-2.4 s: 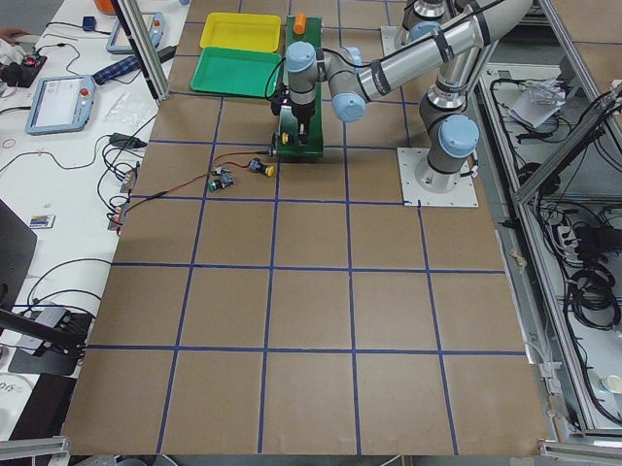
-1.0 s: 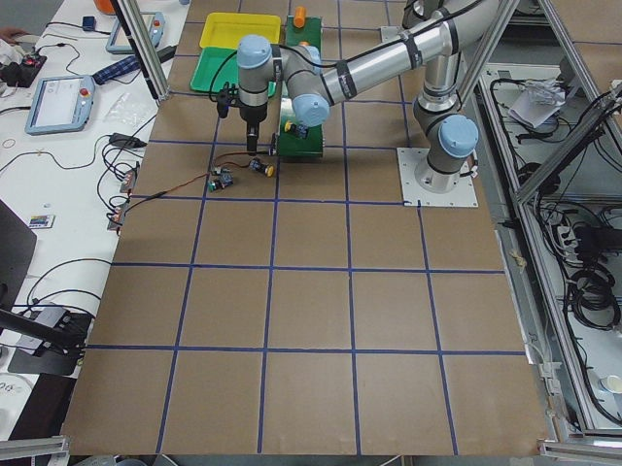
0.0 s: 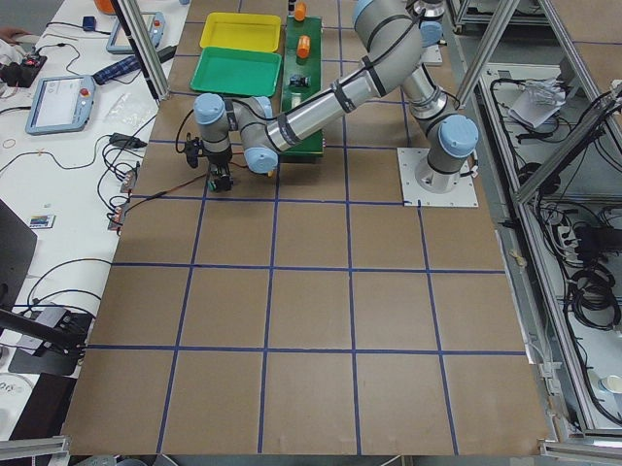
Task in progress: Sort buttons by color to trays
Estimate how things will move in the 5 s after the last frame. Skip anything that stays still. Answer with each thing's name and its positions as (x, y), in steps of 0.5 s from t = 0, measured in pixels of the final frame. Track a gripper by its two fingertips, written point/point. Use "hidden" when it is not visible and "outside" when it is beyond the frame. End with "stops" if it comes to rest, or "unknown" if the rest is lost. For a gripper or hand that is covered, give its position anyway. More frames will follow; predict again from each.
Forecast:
green push button: (221, 182) (221, 182) (221, 182) (225, 175) (236, 159) (250, 148) (268, 143) (286, 138) (299, 135) (299, 135) hidden
green push button: (299, 81) (299, 77) (299, 74) (299, 72) (299, 69) (299, 68) hidden hidden hidden hidden hidden
orange cylinder: (303, 47) (303, 44) (303, 41) (303, 39) (303, 36) (303, 34) (304, 31) (304, 29) (304, 26) stops
robot's left gripper: (228, 190)/(224, 170) (226, 191)/(221, 171) (227, 195)/(222, 175) (223, 188)/(221, 179) (231, 170)/(230, 160) (263, 143)/(264, 133) (287, 133)/(290, 124) (297, 140)/(301, 131) (298, 143)/(302, 133) (290, 143)/(299, 124) (271, 154)/(281, 135)
robot's right gripper: (291, 11)/outside (291, 31)/(289, 19) (295, 34)/(293, 22) (297, 41)/(295, 29) (297, 46)/(295, 34) (292, 43)/(291, 32) (292, 43)/(290, 31) (293, 47)/(291, 35) stops

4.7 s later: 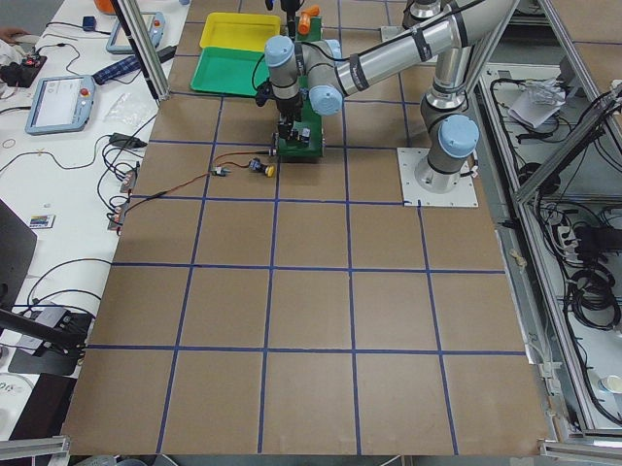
yellow push button: hidden hidden (298, 84) (298, 82) (299, 79) (299, 75) (299, 72) (299, 71) hidden hidden hidden
green push button: (299, 135) hidden hidden hidden hidden (297, 115) (298, 112) (298, 110) hidden hidden hidden
yellow push button: (261, 168) (261, 168) (261, 168) (261, 168) (261, 168) (261, 168) (261, 168) (265, 162) (274, 150) (283, 138) (289, 137)
green push button: hidden hidden (300, 49) (300, 48) (286, 41) (271, 38) (260, 55) (255, 64) hidden hidden hidden
orange cylinder: (310, 12) (311, 12) (311, 12) (312, 12) (313, 11) (314, 11) (317, 14) (319, 16) stops
orange cylinder: (304, 23) (304, 21) (304, 19) (304, 17) (304, 12) (304, 9) stops
robot's left gripper: (283, 144)/(292, 125) (265, 161)/(275, 142) (248, 177)/(259, 156) (244, 178)/(253, 157) (246, 179)/(255, 157) (248, 180)/(256, 159) (253, 176)/(259, 161) (250, 170)/(253, 162) (248, 157)/(250, 148) (278, 139)/(279, 131) (288, 141)/(289, 134)
robot's right gripper: (292, 45)/(292, 32) (294, 50)/(294, 37) (295, 53)/(295, 40) (294, 55)/(294, 44) (292, 51)/(292, 45) (264, 40)/(265, 34) (247, 42)/(248, 36) (250, 42)/(251, 30) (265, 21)/(266, 10) (289, 37)/(289, 26) (288, 32)/(289, 21)

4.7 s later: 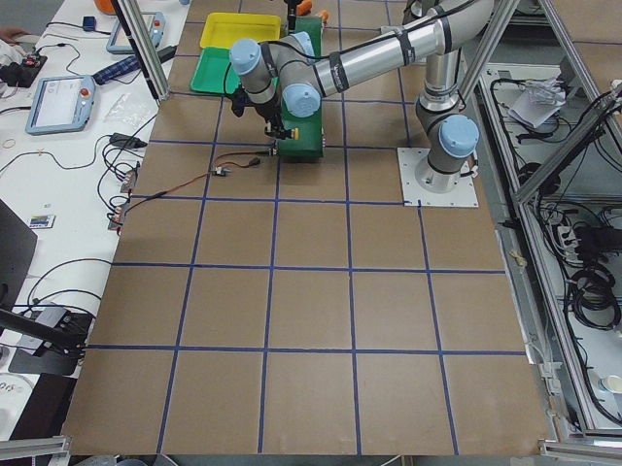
yellow push button: (286, 133) (290, 139) (294, 146) (294, 142) (295, 139) (295, 135) (295, 131) (295, 127) (295, 124) (295, 121) (295, 117)
robot's left gripper: (285, 137)/(286, 129) (288, 144)/(289, 137) (289, 146)/(290, 135) (289, 142)/(290, 121) (287, 130)/(289, 110) (296, 89)/(299, 70) (303, 84)/(306, 66) (306, 98)/(305, 79) stops
robot's right gripper: (292, 41)/(292, 30) (291, 30)/(291, 18) (292, 36)/(292, 24) (293, 39)/(294, 27) (294, 42)/(295, 30) (295, 43)/(295, 31) (295, 43)/(295, 31) (295, 44)/(295, 32) (296, 50)/(296, 39) (294, 48)/(294, 43) (280, 38)/(281, 34)

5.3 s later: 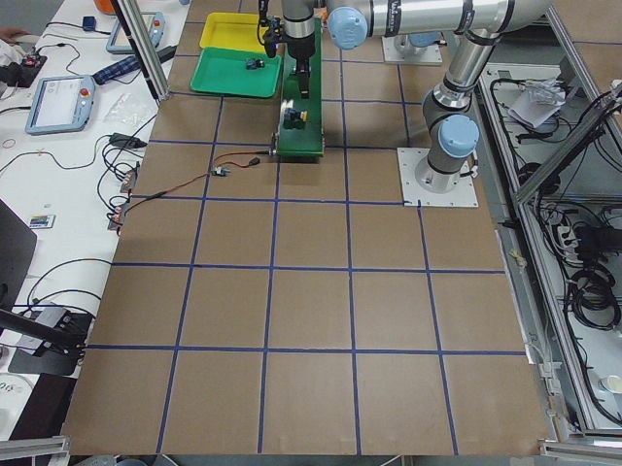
yellow push button: (266, 22) (255, 30) (247, 35) stops
yellow push button: (295, 116) (295, 112) (295, 109) (295, 105) (296, 102) (296, 98) (296, 96) (296, 93) (296, 90) (296, 87) (296, 84)
robot's right gripper: (266, 30)/(266, 26) (243, 26)/(243, 21) (242, 28)/(244, 17) (256, 18)/(257, 7) (287, 15)/(288, 4) (298, 32)/(299, 22) (300, 39)/(301, 28) stops

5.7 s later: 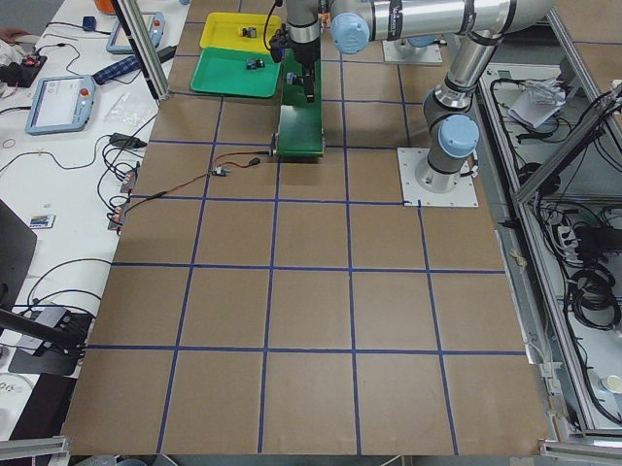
green push button: hidden hidden hidden hidden hidden (263, 50) (259, 65) (257, 73) stops
yellow push button: (296, 80) (296, 76) (296, 73) (297, 71) (297, 68) (297, 66) (297, 63) (297, 60) (297, 57) (297, 55) hidden
robot's right gripper: (301, 42)/(301, 32) (301, 43)/(302, 33) (301, 45)/(302, 37) (295, 40)/(296, 35) (273, 43)/(274, 38) (256, 67)/(257, 62) (254, 69)/(256, 58) (267, 37)/(268, 25) (293, 27)/(292, 16) (298, 39)/(298, 28) (297, 39)/(296, 27)

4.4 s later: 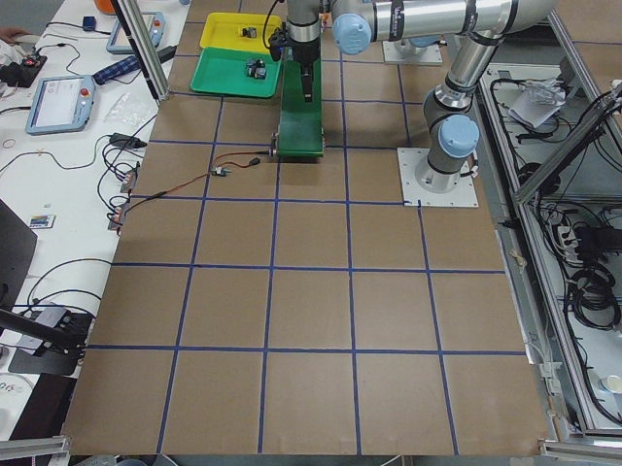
yellow push button: (297, 55) hidden hidden hidden hidden hidden hidden hidden hidden hidden (257, 25)
robot's right gripper: (298, 38)/(297, 27) (298, 39)/(297, 28) (295, 36)/(295, 24) (295, 38)/(295, 26) (295, 39)/(295, 26) (296, 39)/(295, 27) (296, 40)/(296, 28) (297, 46)/(296, 34) (293, 43)/(293, 38) (277, 34)/(277, 30) (249, 30)/(249, 26)

